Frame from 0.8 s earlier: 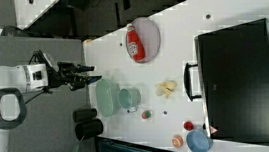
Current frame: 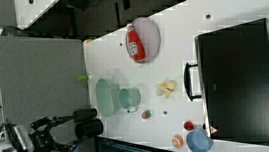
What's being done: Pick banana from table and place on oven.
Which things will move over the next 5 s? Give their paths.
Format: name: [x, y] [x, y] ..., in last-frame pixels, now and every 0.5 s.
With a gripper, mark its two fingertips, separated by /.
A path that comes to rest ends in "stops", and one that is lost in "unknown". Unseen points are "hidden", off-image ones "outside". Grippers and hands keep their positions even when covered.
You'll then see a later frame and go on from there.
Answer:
peeled yellow toy banana: [166, 89] [166, 89] [166, 89] [166, 88] [166, 88] [156, 86] [140, 84] [113, 87] [155, 95] [190, 92] [202, 79]
black robot gripper: [74, 118]/[82, 140] [111, 100]/[120, 118] [146, 84]/[156, 97] [154, 85]/[162, 96] [161, 87]/[168, 94] [153, 85]/[159, 91] [138, 83]/[143, 89] [108, 86]/[113, 95] [149, 93]/[155, 103] [184, 91]/[191, 101] [199, 78]/[206, 88]

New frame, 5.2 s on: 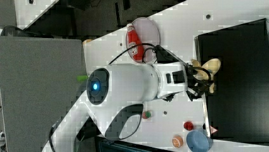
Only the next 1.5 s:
peeled yellow toy banana: [207, 73] [212, 75] [215, 76] [215, 76]
black robot gripper: [205, 73]/[212, 83] [182, 80]/[197, 96] [149, 87]/[167, 106] [102, 93]/[114, 111]

